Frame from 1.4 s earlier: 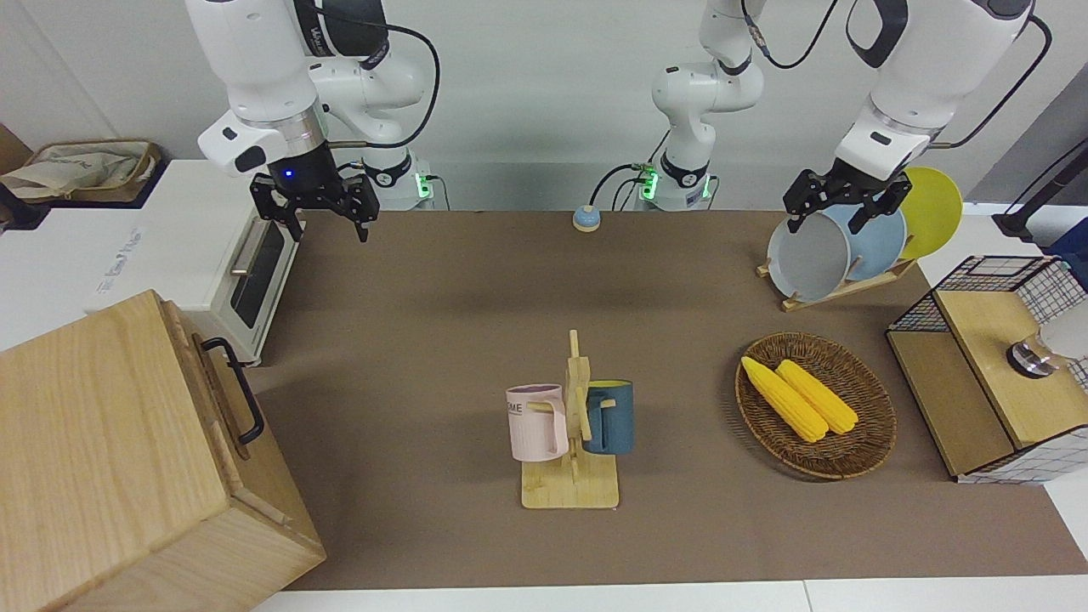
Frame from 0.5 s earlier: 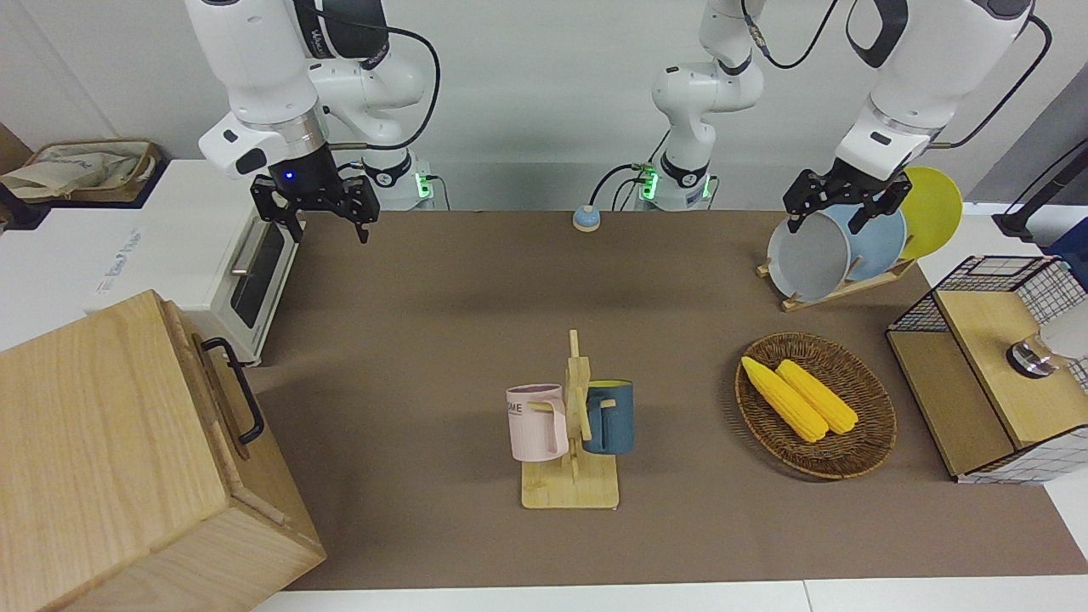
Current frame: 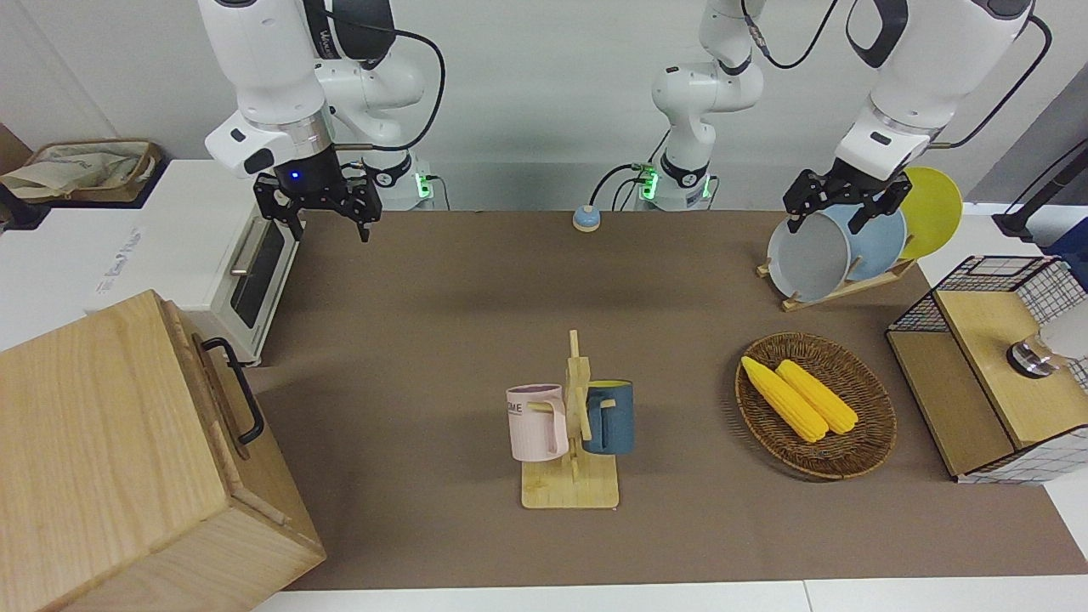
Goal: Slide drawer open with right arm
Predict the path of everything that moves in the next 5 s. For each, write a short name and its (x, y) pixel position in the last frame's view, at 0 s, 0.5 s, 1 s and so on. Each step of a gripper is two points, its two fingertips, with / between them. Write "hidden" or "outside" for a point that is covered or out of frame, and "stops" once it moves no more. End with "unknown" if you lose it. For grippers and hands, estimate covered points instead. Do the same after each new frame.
left gripper: (299, 238)/(365, 240) (309, 254)/(363, 265) (319, 269)/(361, 290) (326, 286)/(357, 315) (297, 316)/(329, 344) (268, 345)/(301, 373) (238, 374)/(272, 401) (216, 395)/(245, 417) (216, 405)/(229, 417) stops

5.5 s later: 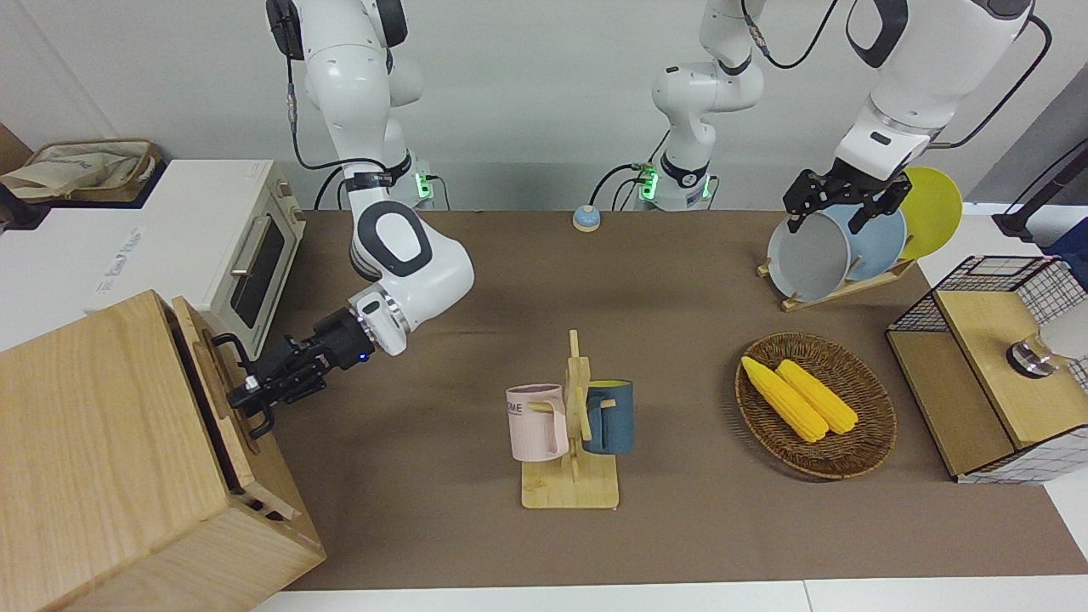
wooden drawer with black handle: (148, 447) (148, 446) (168, 436) (189, 425) (226, 407) (266, 386) (295, 372) (304, 367) stops
small green box: hidden hidden hidden (229, 388) (265, 370) (309, 348) (339, 333) (349, 328) stops
left gripper: (229, 398)/(241, 411) (239, 399)/(249, 410) (263, 390)/(272, 399) (287, 379)/(296, 388) (327, 359)/(336, 367) (371, 335)/(380, 344) (402, 317)/(411, 327) (411, 306)/(421, 322) (416, 293)/(431, 326) (416, 289)/(437, 328) (437, 272)/(463, 308)

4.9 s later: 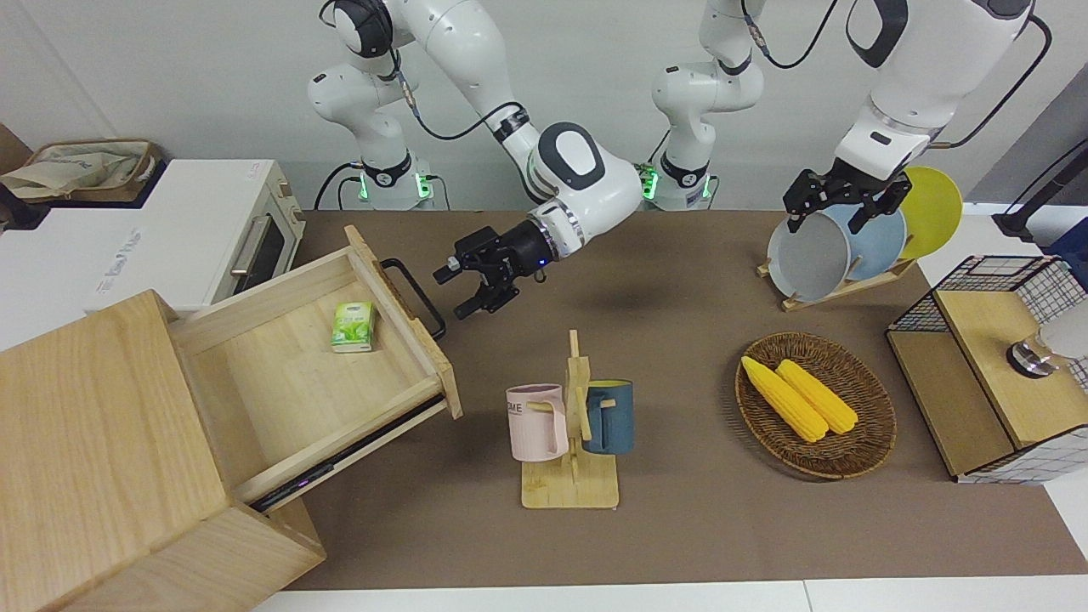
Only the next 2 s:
left gripper: (435, 279)/(459, 316) (445, 228)/(490, 252) (414, 210)/(475, 223) (364, 208)/(435, 212) (287, 219)/(358, 219)

